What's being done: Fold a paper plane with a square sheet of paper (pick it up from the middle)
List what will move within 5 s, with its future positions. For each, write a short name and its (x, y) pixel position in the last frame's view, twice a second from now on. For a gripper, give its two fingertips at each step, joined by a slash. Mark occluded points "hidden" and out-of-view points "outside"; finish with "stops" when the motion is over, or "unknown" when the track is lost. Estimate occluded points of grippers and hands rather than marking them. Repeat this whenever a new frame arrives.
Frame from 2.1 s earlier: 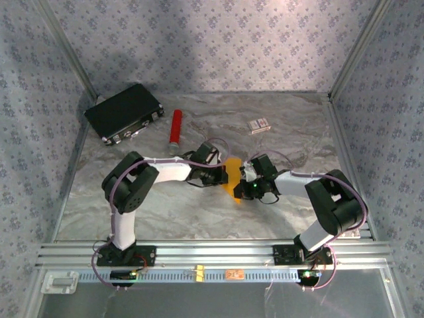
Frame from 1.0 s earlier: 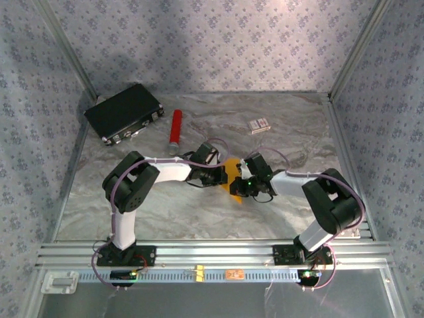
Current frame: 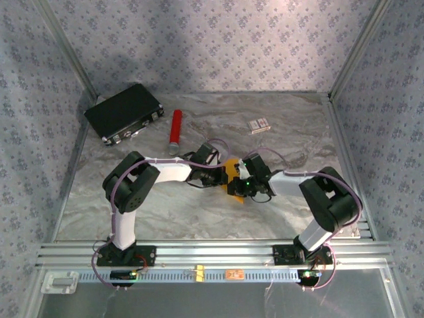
robot's left gripper: (227, 183)/(227, 183) (227, 183)/(227, 183) (224, 185)/(225, 185) (216, 178)/(222, 176) (211, 177)/(219, 173) (214, 177)/(221, 173) (217, 176)/(223, 173) (218, 176)/(222, 172) (213, 178)/(219, 174) (211, 180)/(218, 176) (215, 178)/(221, 174)
robot's right gripper: (227, 192)/(228, 192) (241, 200)/(243, 200) (246, 196)/(249, 196) (242, 189)/(250, 191) (236, 185)/(244, 186) stops

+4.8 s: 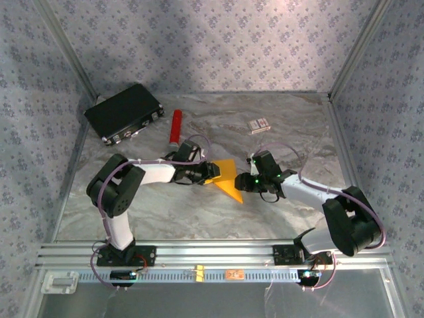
robot's left gripper: (215, 179)/(220, 175) (218, 174)/(223, 170) (220, 172)/(222, 169) (218, 168)/(218, 167) (221, 168)/(224, 165) (221, 168)/(223, 167) (221, 168)/(223, 167) (221, 168)/(222, 167) (221, 168)/(222, 167) (221, 168)/(222, 167) (216, 169)/(222, 165)
robot's right gripper: (236, 184)/(245, 185) (238, 183)/(246, 183) (240, 182)/(249, 183) (230, 192)/(239, 187) (229, 194)/(237, 187) (232, 193)/(238, 187) (232, 192)/(237, 188) (234, 190)/(236, 189) stops

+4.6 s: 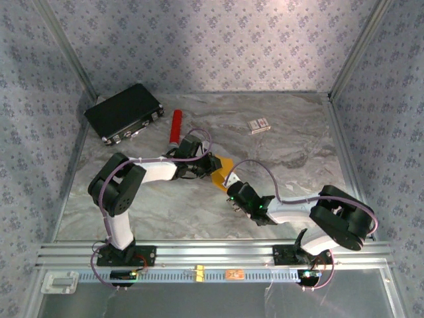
robot's left gripper: (221, 168)/(222, 167) (214, 168)/(221, 164) (210, 167)/(218, 162) (213, 165)/(214, 164) (221, 171)/(222, 171) (224, 170)/(224, 170) (225, 169)/(226, 169) (225, 170)/(226, 169) stops

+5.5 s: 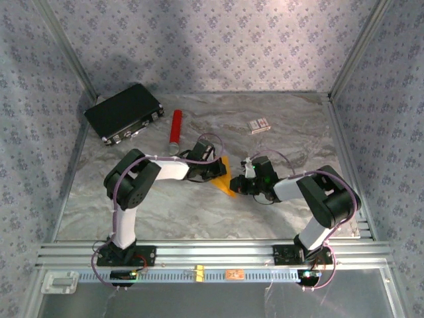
robot's right gripper: (229, 186)/(229, 187) (229, 188)/(230, 189) (230, 190)/(231, 191) (231, 193)/(233, 193) (233, 194)/(234, 194) (234, 195)/(235, 195) (235, 195)/(236, 195) (235, 195)/(236, 195) (238, 199)/(240, 199) (233, 189)/(234, 189) (225, 188)/(226, 188)

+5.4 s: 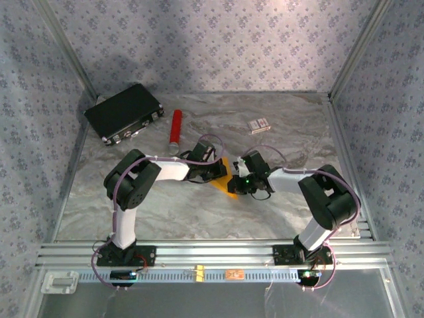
robot's left gripper: (226, 174)/(226, 174) (226, 175)/(226, 175) (227, 176)/(227, 176) (226, 175)/(226, 175) (226, 175)/(226, 175) (225, 173)/(226, 172) (228, 172)/(228, 172) (224, 177)/(224, 177) (217, 171)/(217, 171) (210, 164)/(210, 164) (207, 162)/(207, 161)
robot's right gripper: (228, 190)/(228, 190) (233, 195)/(233, 195) (238, 201)/(239, 201) (235, 186)/(235, 186) (228, 184)/(228, 185) (229, 188)/(229, 188) stops

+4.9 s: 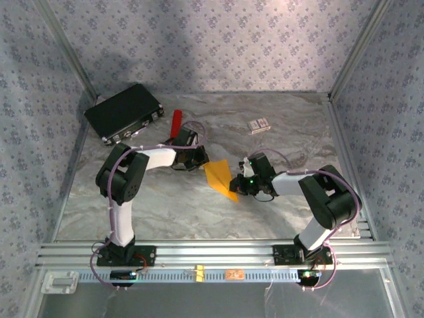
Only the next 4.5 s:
robot's left gripper: (207, 162)/(207, 162) (211, 157)/(212, 156) (219, 171)/(219, 170) stops
robot's right gripper: (229, 189)/(229, 189) (229, 190)/(229, 190) (230, 190)/(230, 190) (225, 182)/(225, 182) (221, 184)/(221, 184) (224, 185)/(224, 185) (226, 188)/(226, 188) (231, 195)/(231, 195) (236, 201)/(236, 201) (239, 203)/(240, 203)

